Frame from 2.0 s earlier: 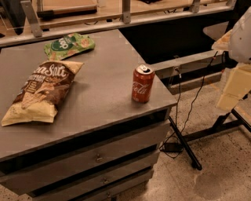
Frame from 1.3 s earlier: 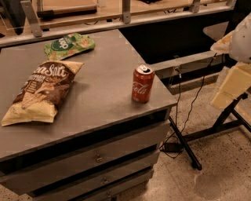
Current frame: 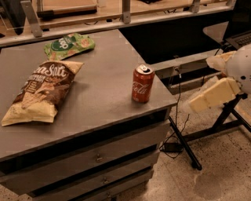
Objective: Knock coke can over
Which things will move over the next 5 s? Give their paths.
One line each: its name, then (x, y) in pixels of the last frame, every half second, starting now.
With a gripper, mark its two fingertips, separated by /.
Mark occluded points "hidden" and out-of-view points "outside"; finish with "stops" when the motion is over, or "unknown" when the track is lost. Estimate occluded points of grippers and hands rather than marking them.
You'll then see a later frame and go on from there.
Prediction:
red Coca-Cola can: (143, 84) (143, 84) (143, 84) (143, 84) (143, 84) (143, 84) (143, 84) (143, 81) (143, 73) (144, 53) (144, 38)
robot gripper: (184, 109)/(207, 61) (171, 106)/(197, 62) (161, 105)/(189, 65) (152, 105)/(183, 69) (145, 104)/(175, 71) (137, 104)/(167, 73) (129, 103)/(158, 73) (129, 94)/(146, 73) (131, 80)/(141, 68) (132, 61)/(141, 47) (133, 49)/(139, 35)

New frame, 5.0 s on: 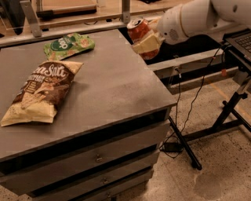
red Coca-Cola can: (144, 38) (135, 50) (127, 61) (120, 73) (116, 86) (116, 88) (117, 87) (117, 83) (118, 88) (121, 95) (121, 93)
robot gripper: (133, 49)/(139, 35) (130, 62)/(130, 46) (126, 75)/(120, 57) (123, 88)/(113, 68) (120, 100)/(110, 80) (121, 102)/(110, 83) (121, 100)/(111, 82) (120, 96)/(111, 79) (124, 100)/(108, 70) (128, 106)/(106, 62) (127, 107)/(107, 61)

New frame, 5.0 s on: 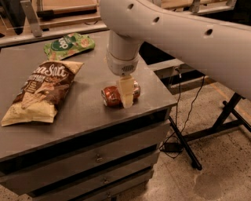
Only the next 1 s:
robot gripper: (127, 107)/(107, 61) (132, 104)/(114, 57) (143, 97)/(131, 47)

